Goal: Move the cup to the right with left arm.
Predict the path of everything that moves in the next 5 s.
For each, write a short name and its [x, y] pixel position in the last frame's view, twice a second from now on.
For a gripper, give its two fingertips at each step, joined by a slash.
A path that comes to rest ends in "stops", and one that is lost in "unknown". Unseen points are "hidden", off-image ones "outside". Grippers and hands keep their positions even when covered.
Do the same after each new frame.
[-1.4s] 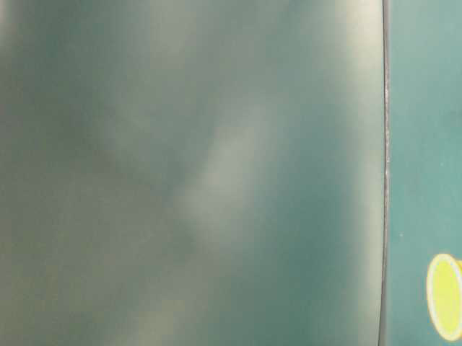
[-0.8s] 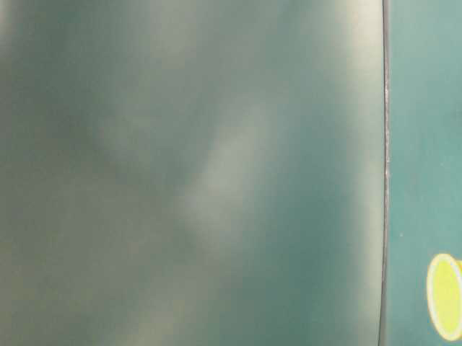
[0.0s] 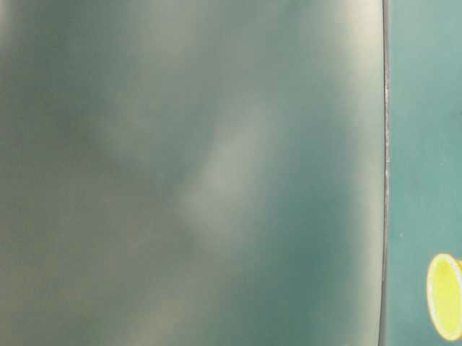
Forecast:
yellow cup: [449, 297] [449, 297] [449, 297] [453, 290] [453, 288] [444, 273] [432, 248] [408, 170] [397, 65] [393, 1] hidden
black robot gripper: outside [424, 333]/[461, 345] [443, 323]/[461, 345] [458, 297]/[461, 317] [458, 282]/[461, 300] [444, 261]/[461, 271] [424, 234]/[458, 236] [393, 165]/[428, 153] [382, 61]/[412, 44] [380, 0]/[406, 0] outside

